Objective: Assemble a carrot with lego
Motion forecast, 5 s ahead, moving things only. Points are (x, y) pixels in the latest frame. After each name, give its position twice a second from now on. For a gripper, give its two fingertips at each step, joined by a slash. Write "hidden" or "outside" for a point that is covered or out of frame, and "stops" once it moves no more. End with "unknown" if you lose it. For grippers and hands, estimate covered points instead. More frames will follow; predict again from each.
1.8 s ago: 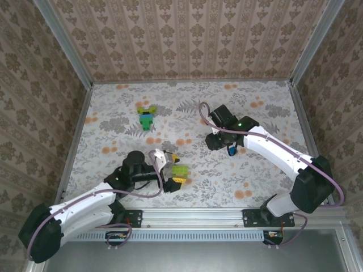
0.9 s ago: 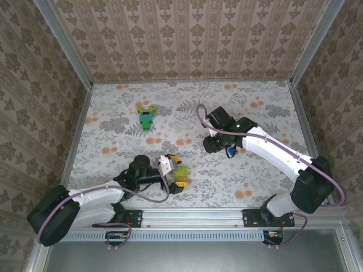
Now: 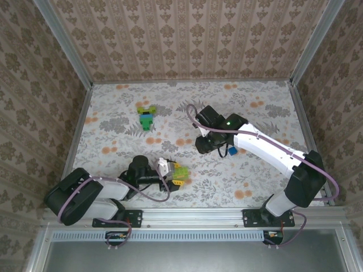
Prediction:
robot's left gripper: (182, 169)/(184, 182) (182, 169)/(184, 180) (182, 170)/(184, 177) (185, 168)/(187, 175) (187, 166)/(188, 173) (187, 166)/(188, 172) (187, 166)/(189, 172) (188, 165)/(189, 172) (188, 165)/(189, 171) (188, 165)/(189, 171) (186, 163)/(189, 178)
robot's right gripper: (201, 148)/(206, 145) (197, 148)/(203, 145) (197, 150)/(203, 147) (199, 161)/(204, 158) (196, 167)/(202, 166) (192, 165)/(198, 164) (191, 166)/(197, 165) (191, 166)/(197, 166) (191, 166)/(197, 165) (188, 167)/(202, 165) (200, 166)/(215, 163)

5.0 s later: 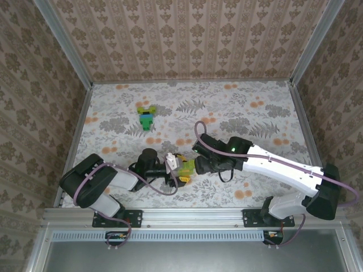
lime and orange lego stack: (185, 170) (186, 169) (186, 169) (187, 168) (187, 168) (188, 168) (189, 165) stops
small lime lego brick: (192, 164) (192, 162) (192, 160) (192, 158) (190, 156) (188, 155) (183, 154) (182, 154) stops
robot's left gripper: (186, 162)/(189, 178) (184, 162)/(188, 182) (184, 161)/(188, 181) (184, 161)/(188, 180) (184, 161)/(188, 180) (183, 160)/(188, 180) (180, 156)/(187, 174) (179, 155)/(186, 173) (178, 150)/(185, 167) (184, 151)/(188, 169) (186, 151)/(188, 170)
robot's right gripper: (201, 167)/(215, 164) (201, 175)/(215, 173) (202, 173)/(215, 171) (201, 165)/(215, 164) (203, 158)/(216, 157) (198, 153)/(211, 152) (193, 150)/(205, 147) (188, 147)/(201, 144) (192, 141)/(207, 137) (219, 148)/(235, 145) (225, 151)/(240, 148)

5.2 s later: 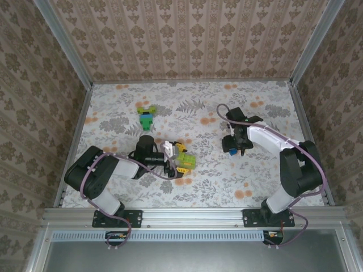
small blue lego brick: (233, 151) (233, 151) (233, 151) (231, 152) (223, 156) (215, 156) (204, 156) (200, 156) stops
robot's left gripper: (187, 151)/(188, 170) (187, 153)/(188, 168) (187, 153)/(188, 168) (187, 155)/(188, 167) (187, 158)/(188, 166) (188, 159)/(188, 165) (190, 158)/(190, 164) stops
robot's right gripper: (228, 149)/(242, 147) (227, 152)/(239, 150) (230, 151)/(238, 150) (229, 152)/(234, 151) (221, 157)/(226, 157) (204, 148)/(209, 148) (198, 154)/(203, 154) stops

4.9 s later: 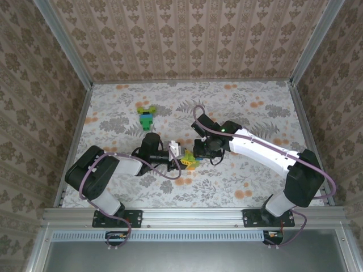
lime and orange lego stack: (191, 162) (191, 161) (192, 161) (191, 160) (189, 149) (180, 130) (175, 120) stops
small blue lego brick: (199, 156) (200, 156) (200, 155) (199, 153) (196, 139) (186, 115) (181, 107) (181, 109) (182, 111) (184, 114) (185, 114)
small lime lego brick: (185, 154) (185, 153) (186, 153) (186, 152) (183, 140) (176, 120) hidden hidden hidden (173, 112) (173, 112)
robot's left gripper: (191, 156)/(191, 163) (191, 156)/(192, 162) (191, 156)/(192, 162) (190, 155)/(191, 161) (190, 142)/(191, 147) (179, 121)/(183, 123) (173, 113)/(177, 113) (173, 118)/(178, 117) (171, 115)/(177, 114) (169, 115)/(176, 113) (134, 107)/(151, 107)
robot's right gripper: (198, 155)/(203, 155) (199, 155)/(203, 155) (193, 156)/(208, 157) (209, 141)/(225, 142) (213, 158)/(228, 158) (214, 156)/(228, 156) (210, 158)/(223, 157) (210, 160)/(223, 158) (209, 160)/(222, 158) (209, 160)/(222, 158) (219, 146)/(237, 145)

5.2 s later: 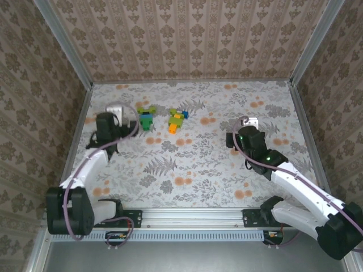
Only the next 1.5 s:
robot's left gripper: (114, 123)/(134, 122) (107, 131)/(127, 129) stops
robot's right gripper: (232, 134)/(253, 134) (248, 128)/(268, 130) (247, 127)/(267, 129) (245, 127)/(265, 128)

